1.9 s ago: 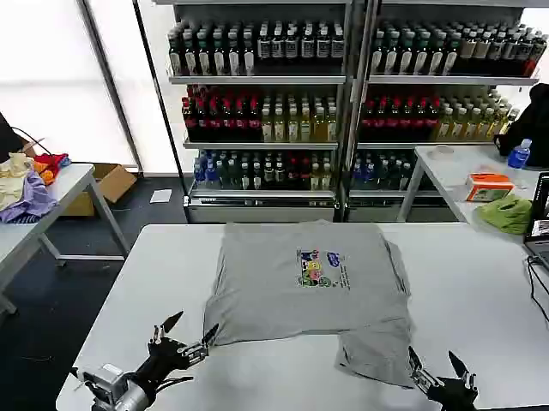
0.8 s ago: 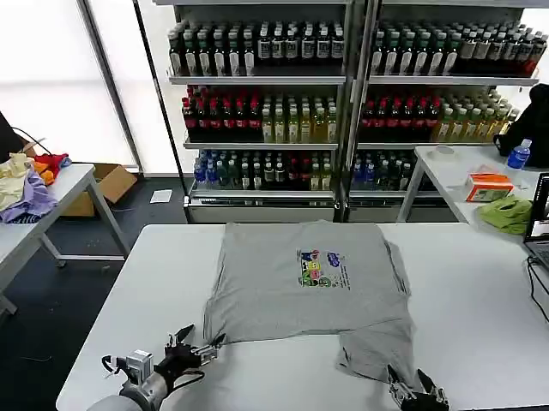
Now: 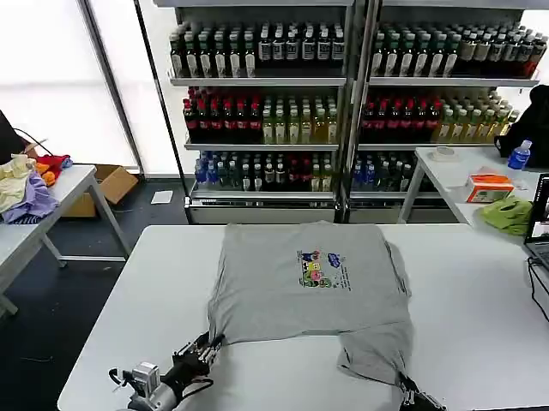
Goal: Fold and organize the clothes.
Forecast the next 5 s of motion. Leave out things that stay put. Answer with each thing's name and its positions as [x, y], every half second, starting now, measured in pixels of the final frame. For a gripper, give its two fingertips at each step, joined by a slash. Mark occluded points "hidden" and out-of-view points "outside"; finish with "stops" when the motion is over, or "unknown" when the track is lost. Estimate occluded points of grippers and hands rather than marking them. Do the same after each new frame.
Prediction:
gray printed shirt: [313, 289] [313, 289] [310, 297] [307, 305] [306, 298] [307, 277] [307, 276] [308, 274] [307, 274] stops
robot's left gripper: [219, 346]/[220, 346] [219, 344]/[219, 344] [214, 342]/[214, 342] [202, 355]/[202, 355] [203, 329]/[203, 329] [211, 285]/[211, 285] [206, 273]/[231, 275] [194, 283]/[220, 286] [207, 295]/[230, 298] [219, 303]/[219, 303] [215, 307]/[216, 307]
robot's right gripper: [399, 376]/[399, 376] [394, 370]/[394, 370] [396, 380]/[396, 380] [402, 387]/[402, 387] [401, 326]/[401, 326] [400, 280]/[400, 280] [370, 262]/[398, 261] [379, 280]/[408, 280] [396, 304]/[396, 304] [395, 309]/[395, 309] [390, 313]/[390, 313]

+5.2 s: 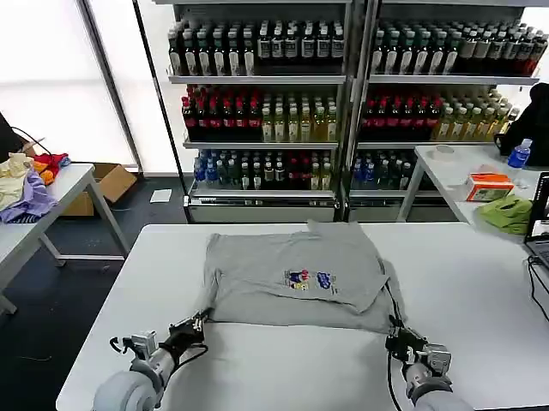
gray printed shirt: [305, 279] [299, 303] [290, 329] [287, 331] stops
robot's left gripper: [211, 312]/[211, 312] [201, 339]/[201, 339] [163, 369]/[194, 373] [134, 361]/[167, 364] [147, 306]/[175, 313] [172, 273]/[196, 281] [180, 269]/[203, 276] [192, 281]/[193, 281] [195, 281]/[195, 282] [192, 271]/[192, 271] [186, 272]/[186, 273]
robot's right gripper: [390, 319]/[390, 319] [388, 359]/[388, 359] [373, 375]/[407, 373] [388, 336]/[423, 332] [371, 270]/[400, 263] [354, 247]/[378, 243] [340, 245]/[348, 244] [334, 251]/[334, 251] [330, 249]/[330, 249] [339, 235]/[339, 235] [356, 246]/[356, 246]

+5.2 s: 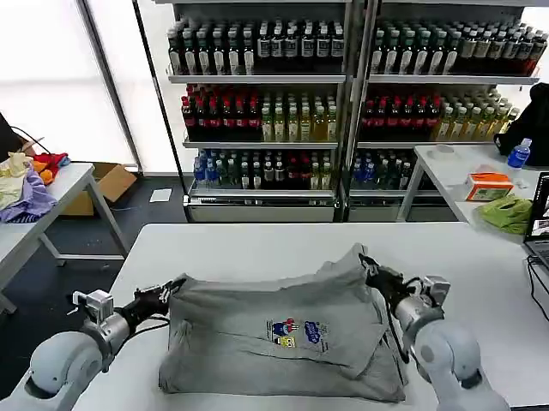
gray printed shirt: [287, 334] [287, 343] [287, 353] [287, 353] [286, 353] [284, 353] [282, 353] [250, 349] [202, 341] [218, 341] [237, 345]
robot's left gripper: [185, 283]/[185, 283] [164, 320]/[191, 330] [150, 328]/[180, 335] [157, 333]/[189, 332] [163, 347]/[194, 342] [183, 356]/[184, 356] [189, 354]/[189, 354] [150, 329]/[150, 329] [93, 305]/[94, 305] [174, 283]/[174, 283] [254, 318]/[255, 318]
robot's right gripper: [362, 264]/[362, 264] [355, 318]/[385, 318] [377, 311]/[410, 308] [380, 325]/[414, 319] [383, 331]/[418, 324] [383, 331]/[418, 324] [382, 327]/[416, 320] [382, 325]/[416, 317] [378, 323]/[413, 315] [381, 326]/[416, 318] [384, 329]/[419, 322]

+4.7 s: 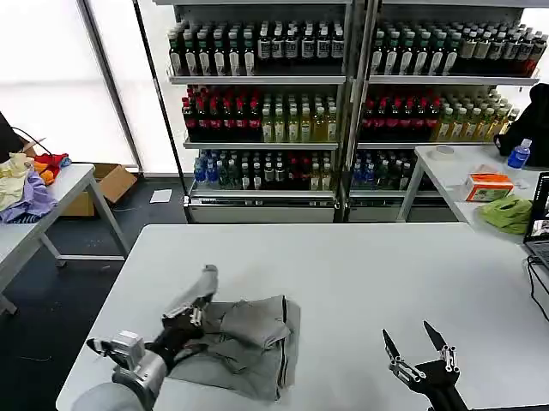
gray printed shirt: [231, 342] [241, 347] [242, 347] [242, 347] [243, 347] [231, 343] [203, 334] [174, 325] [153, 312] [137, 298] [228, 314]
robot's left gripper: [212, 296]/[212, 296] [260, 324]/[288, 336] [262, 318]/[291, 329] [213, 293]/[243, 300] [184, 316]/[214, 319] [206, 334]/[207, 334] [206, 335]/[206, 335] [169, 317]/[169, 317] [84, 280]/[84, 279] [145, 276]/[145, 276] [250, 300]/[277, 302]
robot's right gripper: [384, 328]/[419, 321] [380, 330]/[415, 323] [375, 333]/[409, 325] [372, 333]/[406, 326] [372, 333]/[406, 325] [373, 334]/[407, 326] [375, 334]/[409, 327] [374, 334]/[408, 326] [376, 334]/[409, 327] [374, 336]/[408, 329] [367, 331]/[400, 326]

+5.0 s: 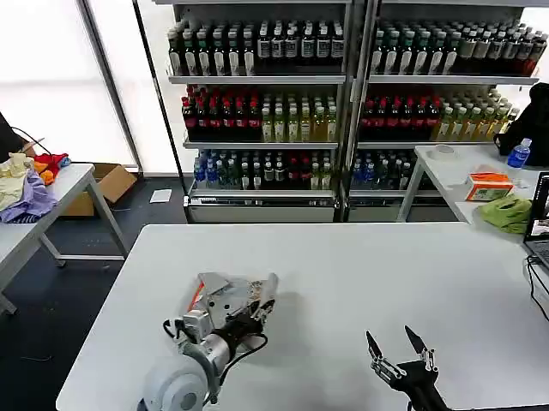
gray printed shirt: [228, 314] [232, 316] [235, 318] [238, 319] [289, 313] [305, 309] stops
robot's left gripper: [250, 300]/[277, 302] [262, 286]/[288, 287] [203, 257]/[230, 255] [187, 256]/[214, 254] [178, 261]/[205, 257] [176, 261]/[202, 257] [175, 263]/[202, 259] [176, 265]/[202, 261] [178, 269]/[206, 268] [173, 278]/[203, 281] [167, 285]/[200, 292]
robot's right gripper: [367, 331]/[400, 326] [323, 316]/[351, 316] [276, 329]/[276, 329] [273, 324]/[273, 324] [307, 309]/[329, 302] [337, 285]/[363, 276] [315, 287]/[342, 279] [314, 291]/[342, 286] [373, 280]/[405, 277] [428, 300]/[464, 301] [415, 315]/[450, 314]

